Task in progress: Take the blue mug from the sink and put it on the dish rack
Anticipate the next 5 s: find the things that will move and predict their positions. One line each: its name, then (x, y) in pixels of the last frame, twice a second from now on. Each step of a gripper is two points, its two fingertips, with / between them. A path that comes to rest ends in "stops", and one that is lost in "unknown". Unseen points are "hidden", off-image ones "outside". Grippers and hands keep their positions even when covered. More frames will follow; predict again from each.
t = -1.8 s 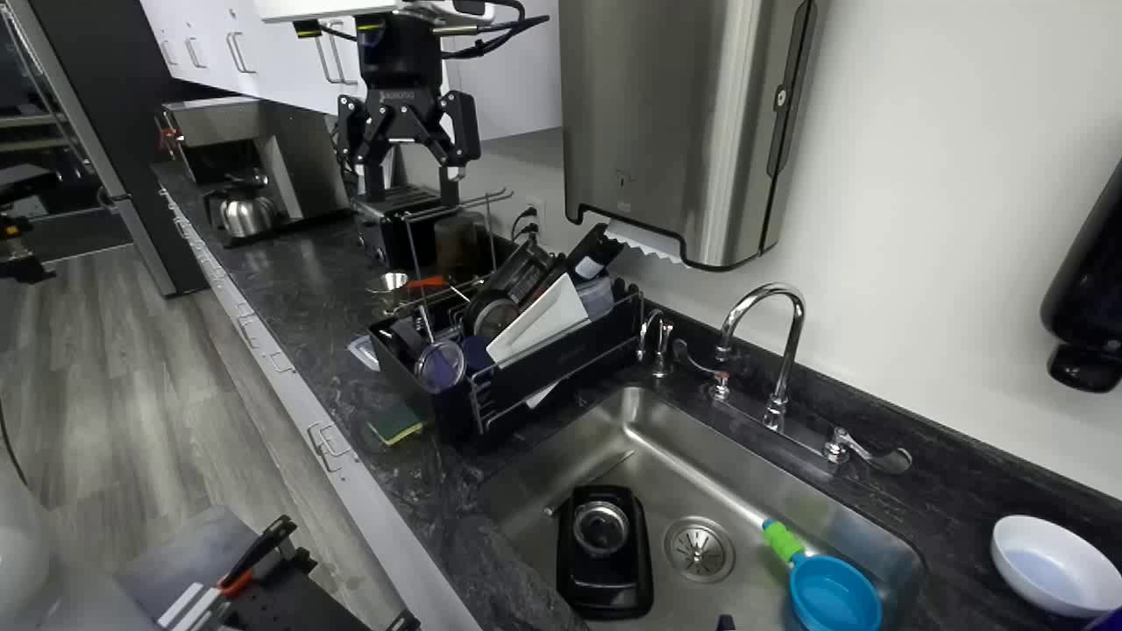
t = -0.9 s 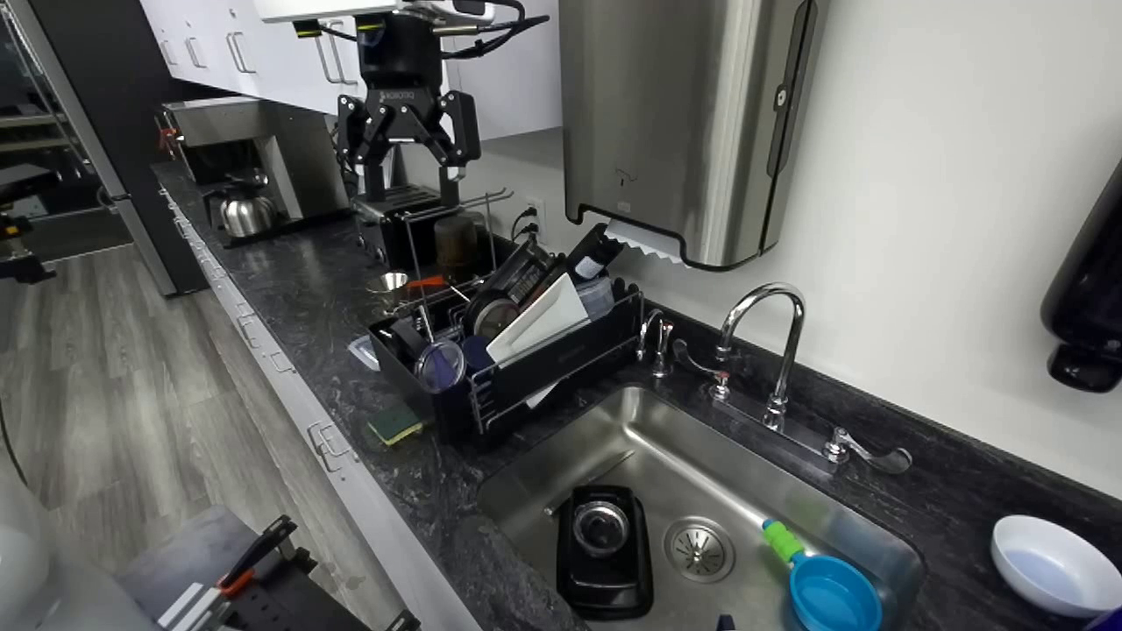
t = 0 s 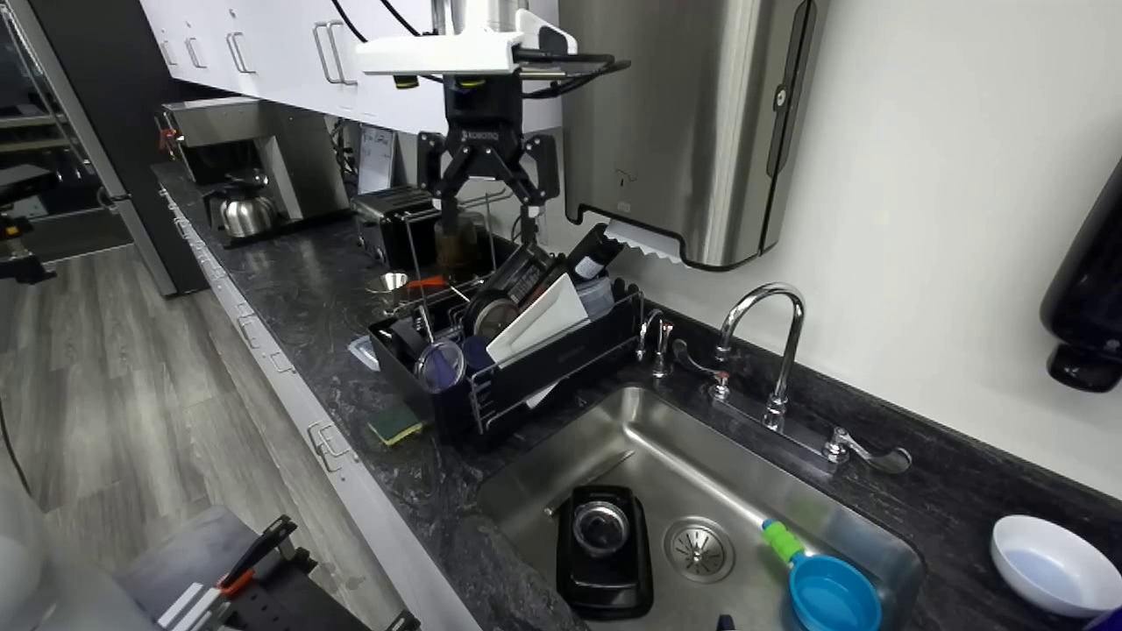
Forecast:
gripper: (529, 239)/(457, 233) (574, 279)/(498, 272) (576, 282)/(500, 274) (576, 281)/(500, 273) (601, 302)/(530, 298) (663, 374)/(588, 372) (716, 477)/(634, 477) (722, 558)/(644, 560) stops

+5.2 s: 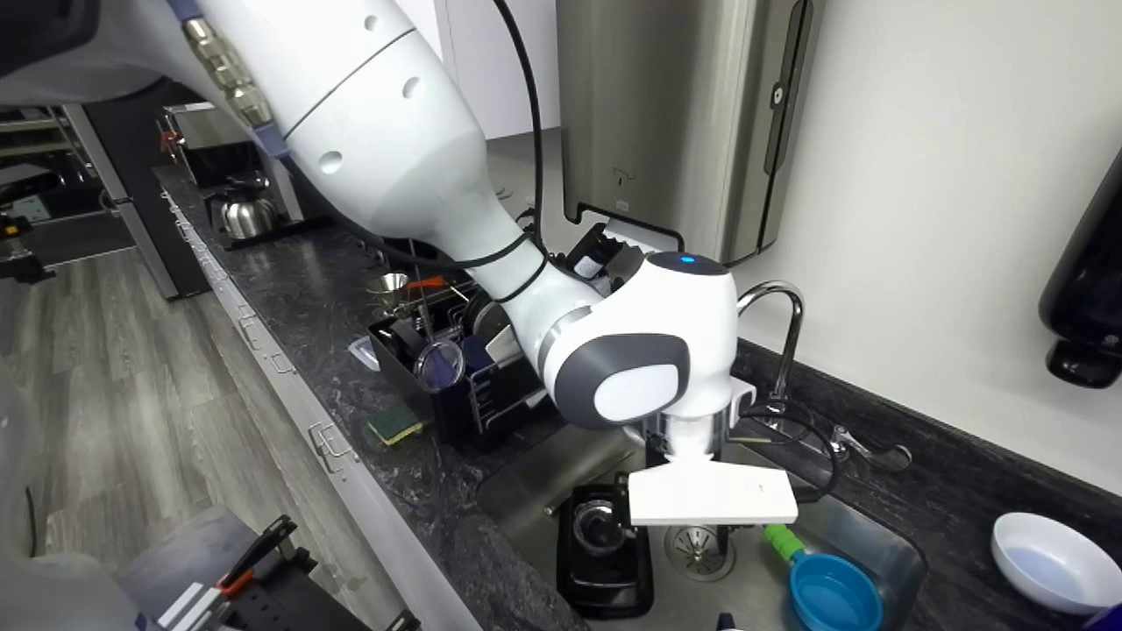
gripper: (721, 546)/(646, 550) (726, 558)/(653, 557) (734, 600)/(661, 595) (738, 627)/(666, 621) outside outside outside outside outside outside outside

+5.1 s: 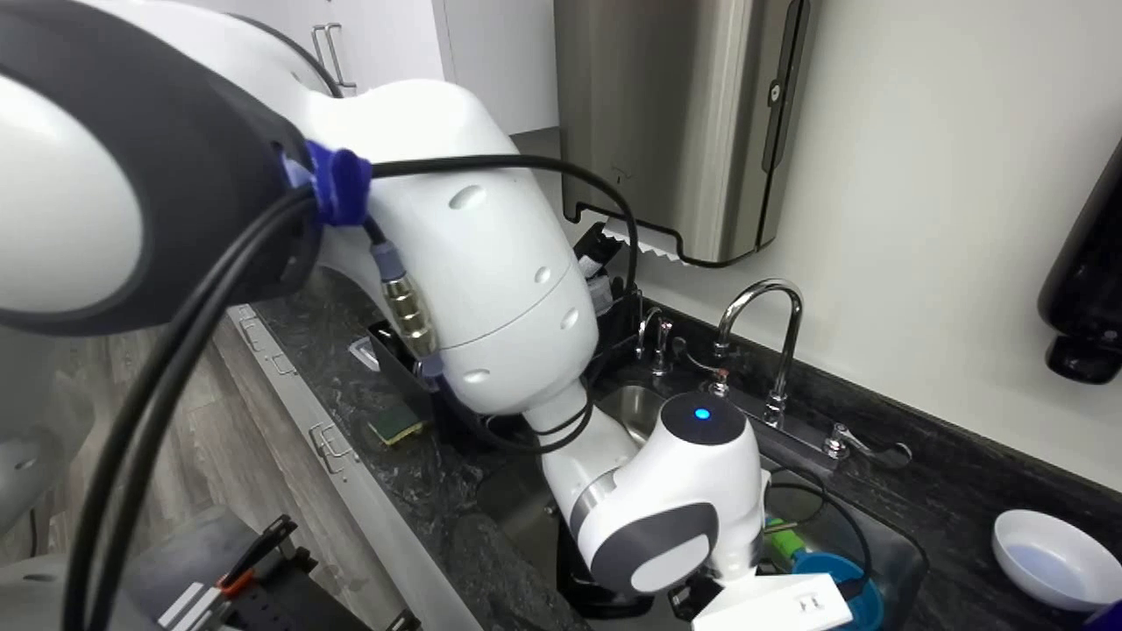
dark blue metal mug: hidden hidden hidden hidden hidden hidden hidden hidden (566, 500) (527, 501) (516, 475)
gripper: (734, 626)/(729, 628) (711, 570)/(707, 572) (699, 558)/(695, 561) (685, 539)/(681, 542) (660, 520)/(657, 524) (644, 500)/(641, 505) (633, 475)/(631, 479) (597, 471)/(595, 475) (536, 504)/(532, 508) (492, 506)/(486, 508) (487, 465)/(481, 465)

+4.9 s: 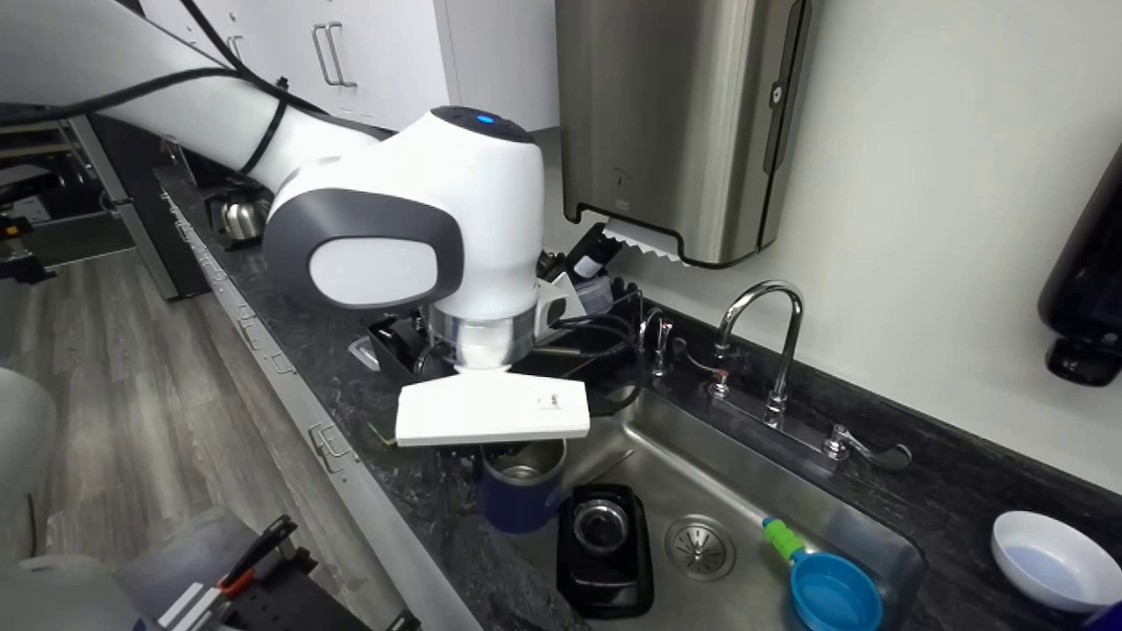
dark blue metal mug: (521, 484) (505, 452) (492, 433) (480, 421) (469, 409) (458, 398) (447, 387) (419, 352) (389, 314) (368, 289) (366, 273)
gripper: (489, 477)/(483, 478) (475, 440)/(470, 441) (451, 416)/(445, 416) (443, 410)/(437, 410) (443, 410)/(437, 410) (442, 414)/(436, 414) (418, 395)/(412, 396) (386, 362)/(381, 364) (359, 326)/(353, 328) (337, 299)/(332, 301) (340, 284)/(335, 285)

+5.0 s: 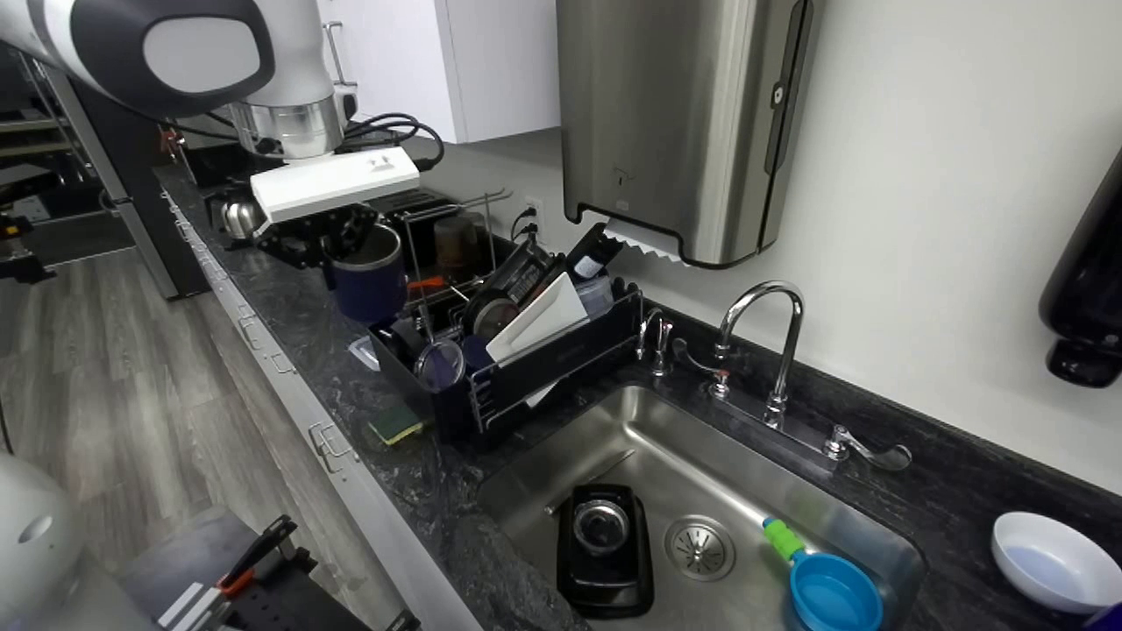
dark blue metal mug: (366, 273) (375, 257) (385, 254) (391, 246) (396, 240) (403, 239) (412, 240) (423, 242) (431, 245) (431, 250) (430, 256)
gripper: (340, 284)/(335, 285) (349, 265)/(344, 267) (363, 264)/(359, 265) (368, 255)/(364, 257) (374, 248)/(370, 249) (384, 246)/(380, 248) (386, 245)/(382, 246) (409, 249)/(405, 250) stops

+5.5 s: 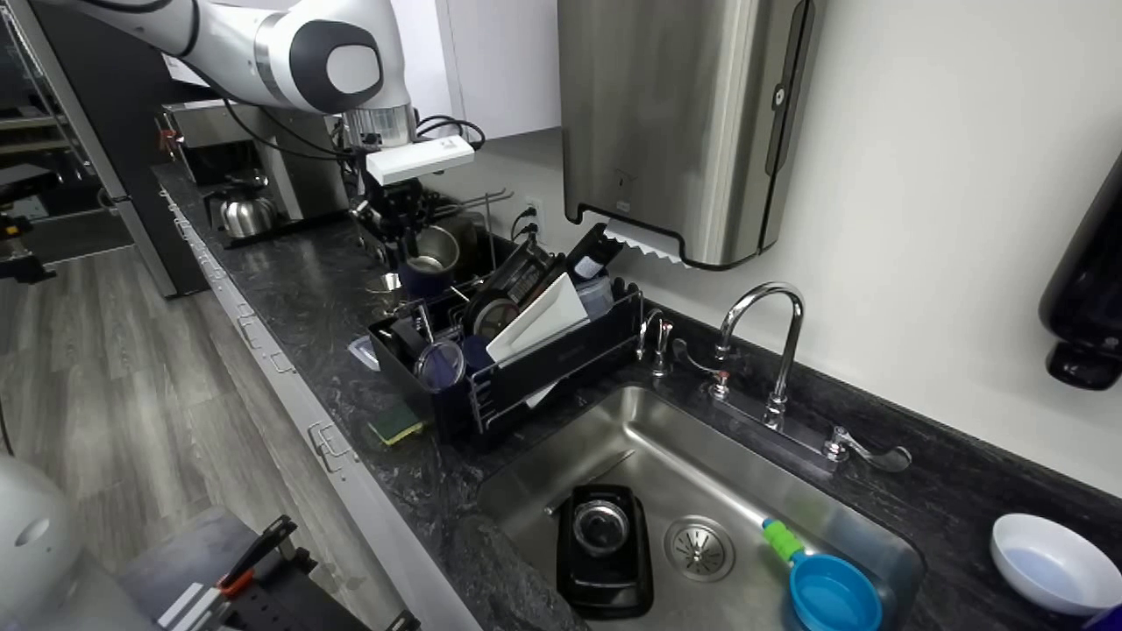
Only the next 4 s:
gripper: (415, 256)/(405, 260) (426, 246)/(391, 261) (433, 234)/(383, 256) (413, 254)/(350, 279) (434, 287)/(360, 298) (432, 319)/(360, 302) (440, 332)/(383, 301) (433, 347)/(384, 319) (426, 352)/(376, 333)

